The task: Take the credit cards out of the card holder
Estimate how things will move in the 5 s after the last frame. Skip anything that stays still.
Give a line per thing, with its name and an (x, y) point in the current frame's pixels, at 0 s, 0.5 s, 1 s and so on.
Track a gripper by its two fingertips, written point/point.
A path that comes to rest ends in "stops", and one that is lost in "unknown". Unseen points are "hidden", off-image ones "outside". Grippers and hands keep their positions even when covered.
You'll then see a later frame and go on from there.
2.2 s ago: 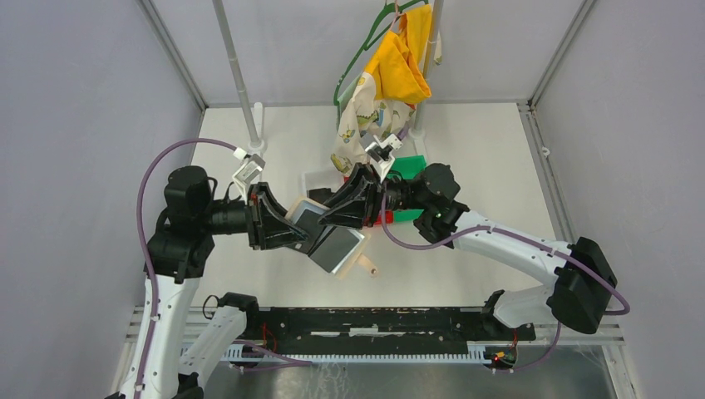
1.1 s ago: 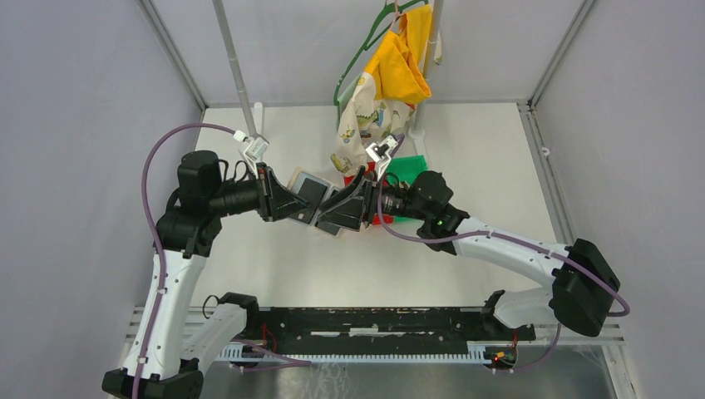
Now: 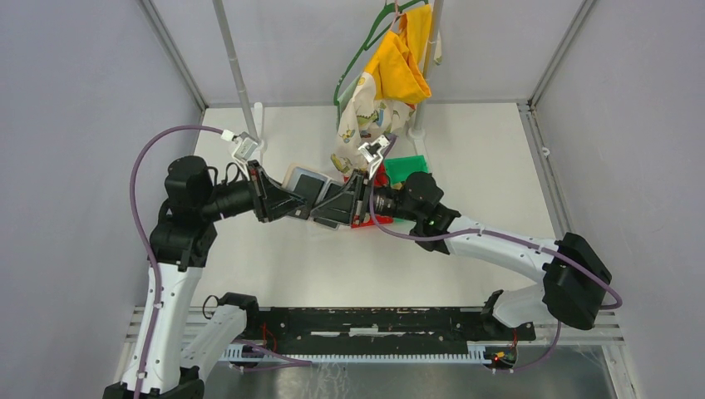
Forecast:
robot's right gripper: (311, 210)/(312, 207) (308, 203)/(308, 202) (317, 205)/(317, 205) (322, 205)/(322, 205) (318, 204)/(318, 199) (311, 196)/(311, 194) (314, 199)/(314, 199) (321, 207)/(321, 207) (326, 210)/(325, 205) (320, 205)/(319, 203) (317, 203)/(317, 203)

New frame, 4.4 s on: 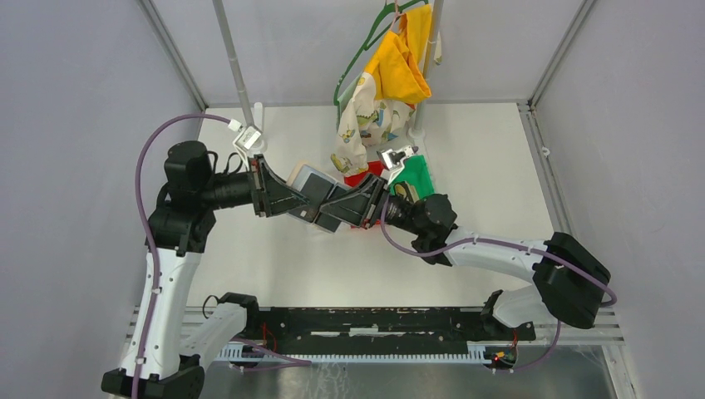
black credit card: (312, 195) (312, 196) (315, 198) (313, 197) (311, 197) (309, 198) (311, 199) (313, 201) (315, 212) stops

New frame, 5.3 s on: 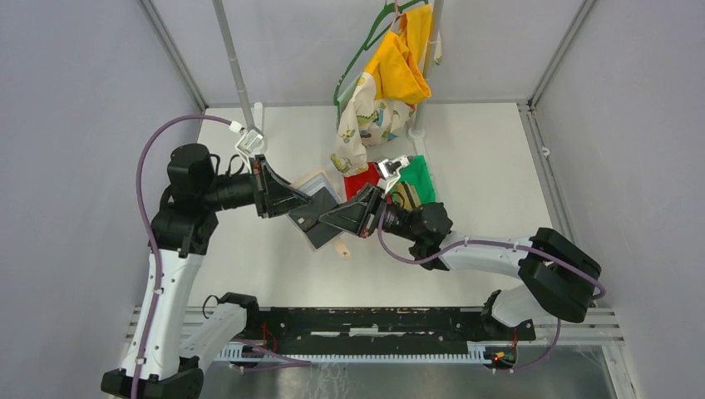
tan card holder with clear sleeves: (317, 209) (312, 208) (307, 208) (304, 203) (303, 198) (304, 196) (307, 194) (310, 191) (307, 184) stops
black credit card: (315, 209) (310, 204) (305, 204) (302, 201) (301, 197) (303, 194) (306, 192) (309, 189) (308, 185) stops
robot's left gripper: (311, 197)/(313, 200) (310, 217)/(313, 225) (309, 221)/(311, 231) (309, 219)/(310, 223) (310, 212)/(311, 217) (309, 210)/(311, 224) (310, 204)/(312, 210) (311, 194)/(312, 198) stops
robot's right gripper: (319, 214)/(319, 214) (314, 213)/(314, 213) (310, 213)/(310, 213) (309, 212)/(309, 212) (313, 205)/(313, 202) (311, 198)/(311, 198) (315, 198)/(315, 198) (319, 197)/(319, 197) (320, 204)/(318, 201) (318, 204)/(315, 199) (313, 199)/(311, 195)

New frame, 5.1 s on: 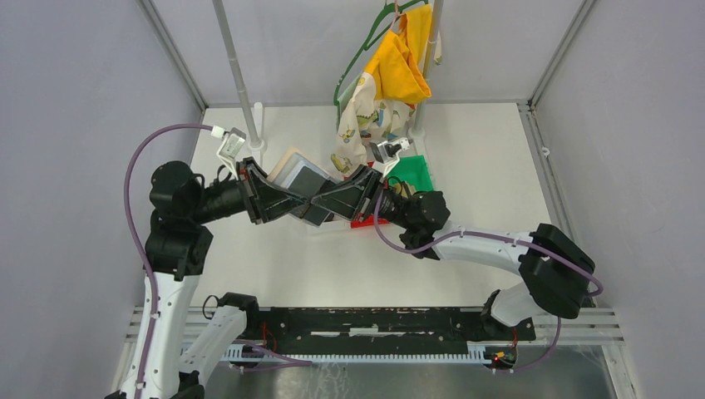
tan card holder with clear sleeves: (303, 187) (306, 195) (314, 198) (314, 194) (313, 189) (313, 192) (305, 180) (308, 190) (308, 196) stops
black credit card: (303, 186) (306, 192) (316, 199) (320, 203) (321, 203) (324, 205) (349, 204) (346, 203) hidden hidden hidden
robot's left gripper: (308, 196)/(309, 199) (310, 201)/(311, 207) (313, 201)/(313, 204) (312, 196)/(313, 199) (312, 194)/(313, 196) (310, 193)/(311, 195) (303, 182)/(306, 184) (304, 190)/(307, 193) (304, 196)/(307, 200) stops
robot's right gripper: (311, 198)/(310, 197) (311, 203)/(311, 203) (319, 210)/(319, 210) (324, 215)/(324, 215) (323, 215)/(320, 211) (326, 211)/(326, 211) (352, 210)/(352, 210) (352, 208)/(352, 208) (324, 205)/(324, 205) (322, 202)/(322, 202) (321, 205)/(329, 200)

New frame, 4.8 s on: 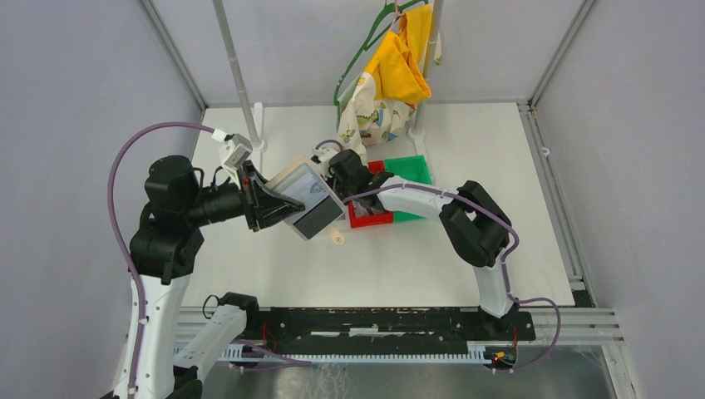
tan card holder with clear sleeves: (306, 199) (305, 193) (301, 170) (299, 157) (296, 152) (292, 161) (288, 170) (297, 198) (311, 242) (290, 247) (288, 237)
robot's left gripper: (302, 199)/(305, 203) (302, 199)/(304, 203) (297, 170)/(300, 174) (294, 150)/(297, 153) (292, 151)/(295, 154) (291, 156)/(293, 159) (291, 161)/(298, 168) (275, 167)/(298, 198) (298, 221)/(302, 252) (299, 242)/(300, 250) (302, 237)/(302, 237)
robot's right gripper: (321, 205)/(324, 203) (318, 204)/(336, 190) (358, 216)/(377, 198) (330, 214)/(336, 198) (321, 186)/(319, 173) (318, 180)/(318, 177) (310, 183)/(310, 182) (317, 201)/(317, 200) (318, 244)/(319, 242) (298, 244)/(298, 242) (312, 255)/(313, 216)

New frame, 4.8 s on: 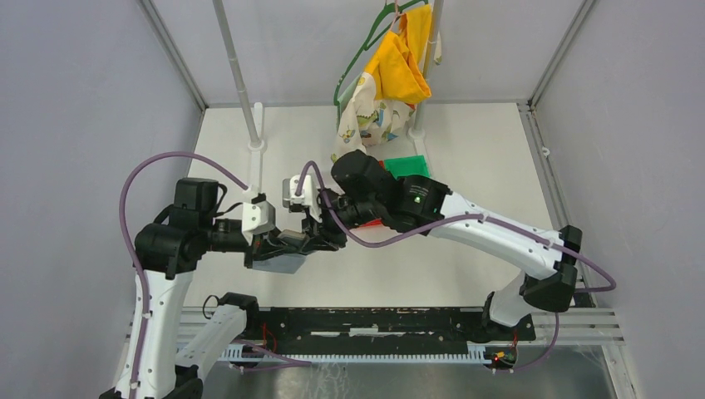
tan card holder with clear sleeves: (282, 250) (299, 211) (300, 208) (300, 206) (314, 213) (325, 221) (321, 228) (315, 222) (315, 214) (314, 196) (313, 180)
robot's left gripper: (300, 246)/(300, 246) (308, 204)/(308, 204) (307, 196)/(307, 196) (308, 194)/(308, 194) (311, 186)/(314, 198) (310, 218)/(312, 231) (311, 224)/(311, 228) (313, 212)/(313, 212) (313, 203)/(313, 204) (313, 186)/(313, 186) (311, 167)/(312, 167)
robot's right gripper: (301, 248)/(301, 239) (333, 226)/(345, 189) (321, 207)/(323, 182) (314, 192)/(314, 191) (321, 198)/(321, 198) (327, 209)/(327, 209) (322, 216)/(322, 216) (316, 209)/(316, 209) (314, 204)/(314, 197) (334, 171)/(346, 146) (342, 173)/(354, 156)

